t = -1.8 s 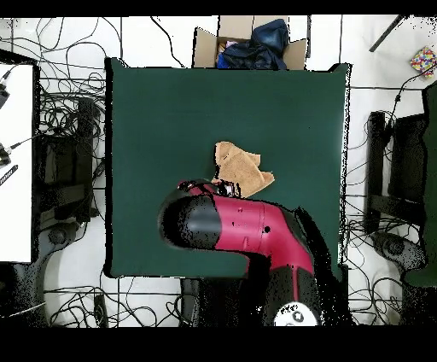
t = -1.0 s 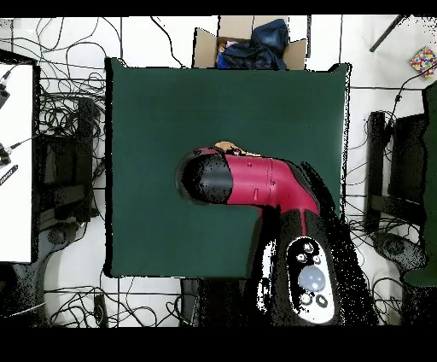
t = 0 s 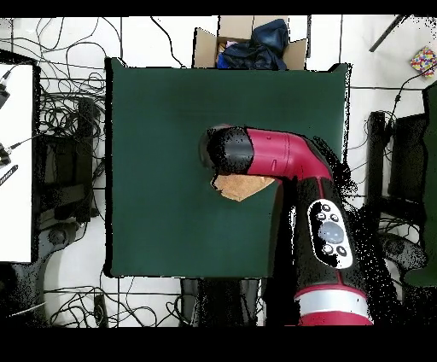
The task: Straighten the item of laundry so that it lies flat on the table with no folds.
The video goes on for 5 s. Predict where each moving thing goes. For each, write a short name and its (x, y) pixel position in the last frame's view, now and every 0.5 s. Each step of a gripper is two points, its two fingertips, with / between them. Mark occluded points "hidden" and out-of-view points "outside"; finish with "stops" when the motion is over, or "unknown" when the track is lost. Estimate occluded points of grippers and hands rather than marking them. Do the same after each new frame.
gripper: (222, 134)/(236, 133) (224, 125)/(237, 125) (222, 126)/(235, 125) (236, 130)/(249, 129) (242, 131)/(255, 130) (240, 130)/(253, 129) (240, 131)/(252, 129) (245, 135)/(257, 134) (247, 138)/(260, 137) (247, 138)/(259, 137) (242, 143)/(254, 141)

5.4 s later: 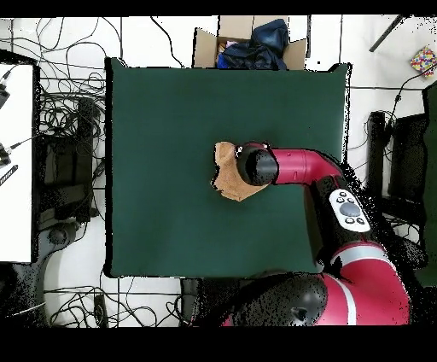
gripper: (242, 148)/(254, 146) (247, 155)/(259, 153) (247, 158)/(258, 155) (245, 157)/(256, 155) (245, 157)/(256, 155) (248, 156)/(252, 155) (249, 155)/(249, 155) (249, 155)/(249, 155) (253, 159)/(253, 159) (264, 164)/(265, 164) (261, 161)/(275, 159)

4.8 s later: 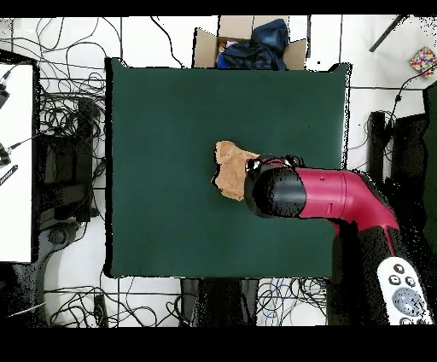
gripper: (262, 161)/(275, 159) (259, 164)/(273, 162) (248, 168)/(261, 166) (233, 172)/(244, 169) (232, 166)/(243, 164) (234, 161)/(245, 158) (236, 149)/(248, 146) (240, 138)/(252, 135) (246, 138)/(258, 136) (253, 139)/(265, 137) (250, 143)/(262, 141)

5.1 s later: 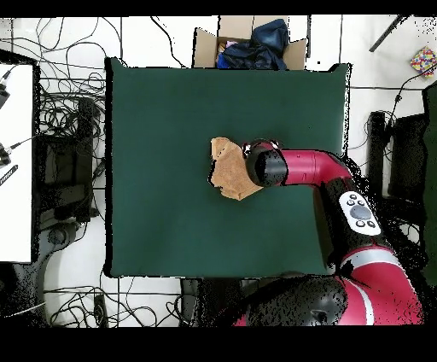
tan towel: (237, 169) (237, 169) (237, 171) (237, 171) (238, 170) (242, 168) (245, 167) (247, 167) stops
gripper: (250, 144)/(261, 142) (242, 155)/(254, 153) (242, 156)/(253, 154) (243, 154)/(254, 152) (244, 154)/(256, 153) (252, 156)/(264, 154) (256, 157)/(268, 155) (259, 157)/(270, 156) (267, 159)/(267, 159) (267, 161)/(267, 161) (276, 173)/(276, 173)

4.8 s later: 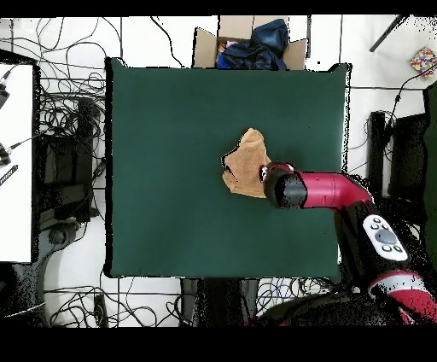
gripper: (271, 166)/(271, 166) (287, 184)/(287, 184) (282, 185)/(282, 185) (264, 190)/(276, 188) (257, 193)/(268, 192) (249, 192)/(260, 190) (251, 190)/(258, 188) (254, 188)/(254, 188) (258, 187)/(258, 187) (272, 193)/(272, 193) (278, 195)/(284, 194)

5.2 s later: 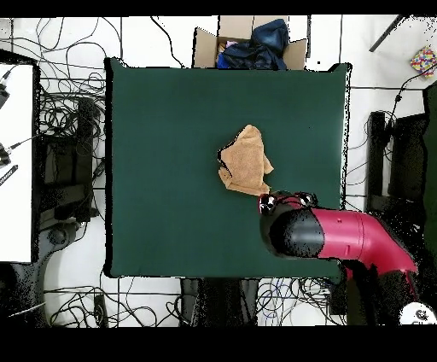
gripper: (274, 194)/(288, 193) (263, 196)/(277, 194) (251, 194)/(264, 192) (245, 188)/(257, 186) (242, 178)/(254, 176) (237, 175)/(249, 172) (234, 172)/(246, 170) (232, 172)/(243, 169) (228, 174)/(240, 171) (200, 185)/(211, 180) (222, 183)/(234, 180)

